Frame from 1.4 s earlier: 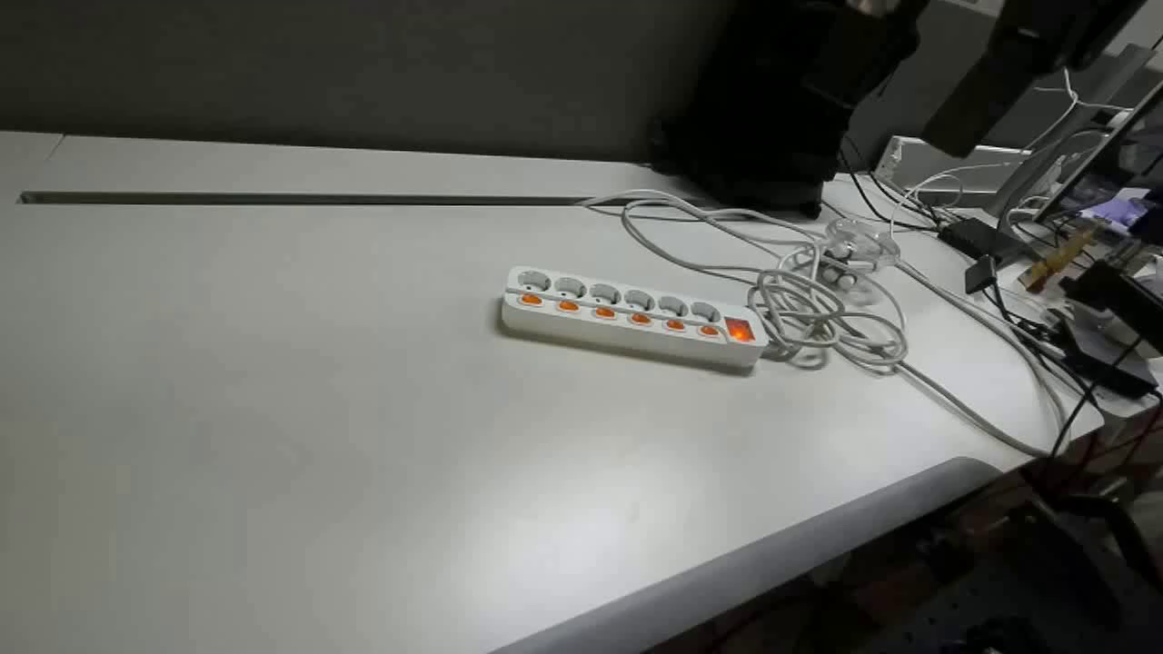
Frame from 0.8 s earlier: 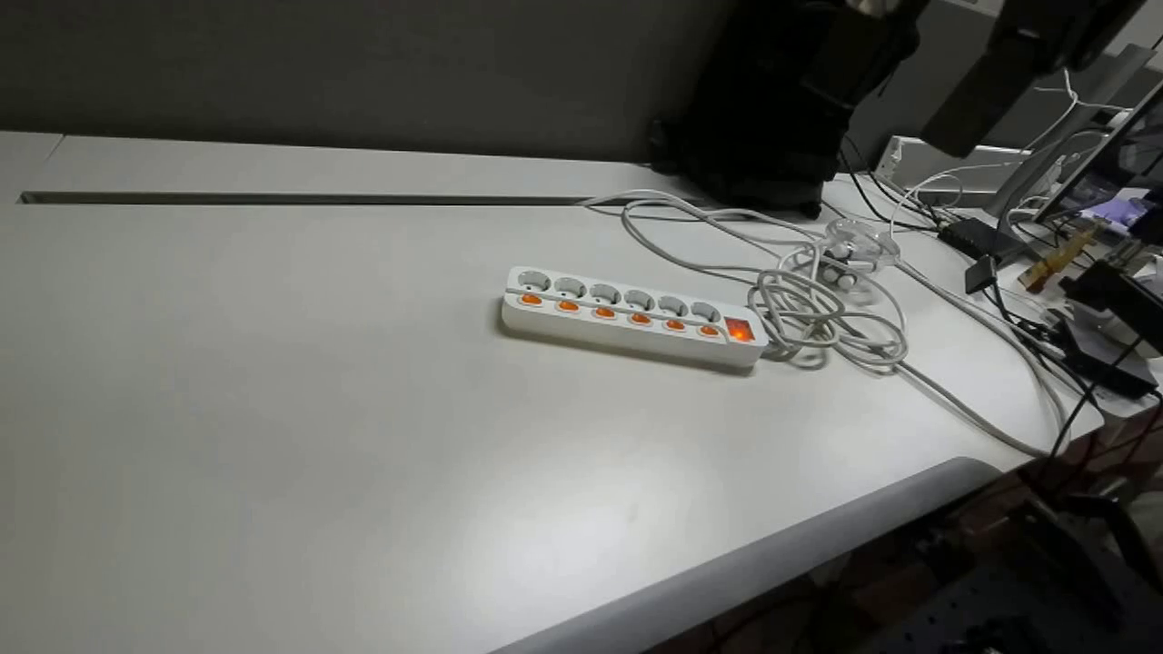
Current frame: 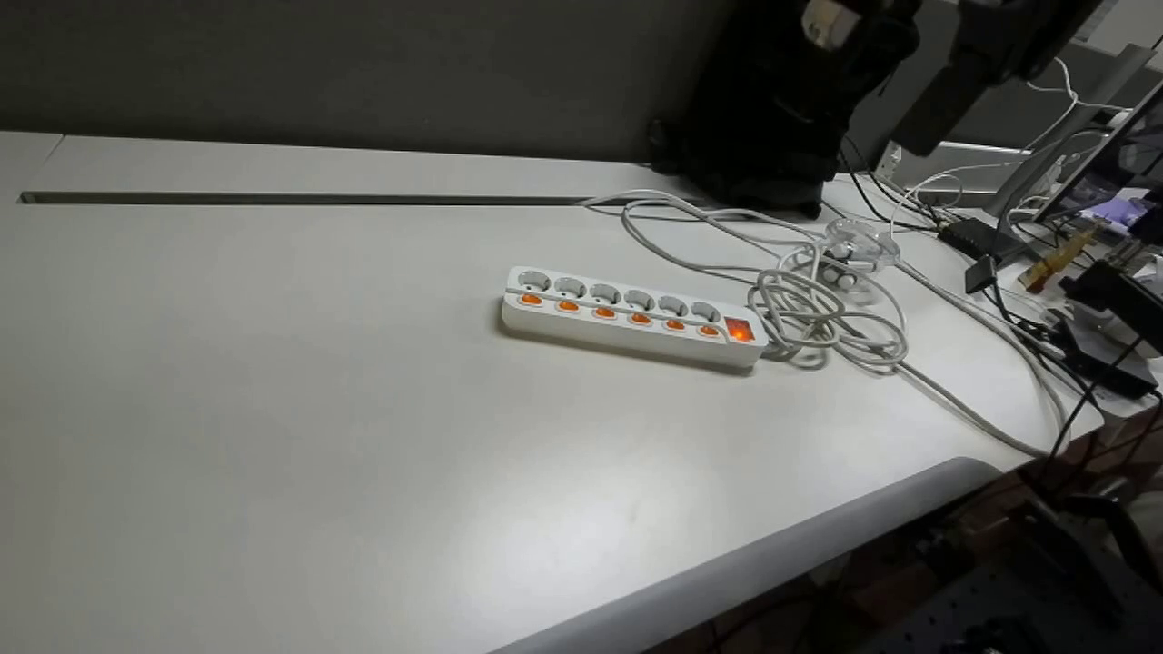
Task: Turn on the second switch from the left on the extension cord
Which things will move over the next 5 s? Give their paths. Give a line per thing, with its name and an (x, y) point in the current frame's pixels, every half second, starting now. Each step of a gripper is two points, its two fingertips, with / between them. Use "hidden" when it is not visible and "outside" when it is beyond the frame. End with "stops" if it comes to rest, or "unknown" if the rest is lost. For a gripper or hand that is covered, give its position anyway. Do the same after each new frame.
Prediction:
black robot gripper: (787, 109)/(910, 149) (716, 192)/(816, 199) (653, 223)/(715, 217) (633, 224)/(653, 224) (631, 229)/(640, 231) (617, 277)/(626, 279) (592, 315)/(600, 316) (568, 299)/(577, 301) stops

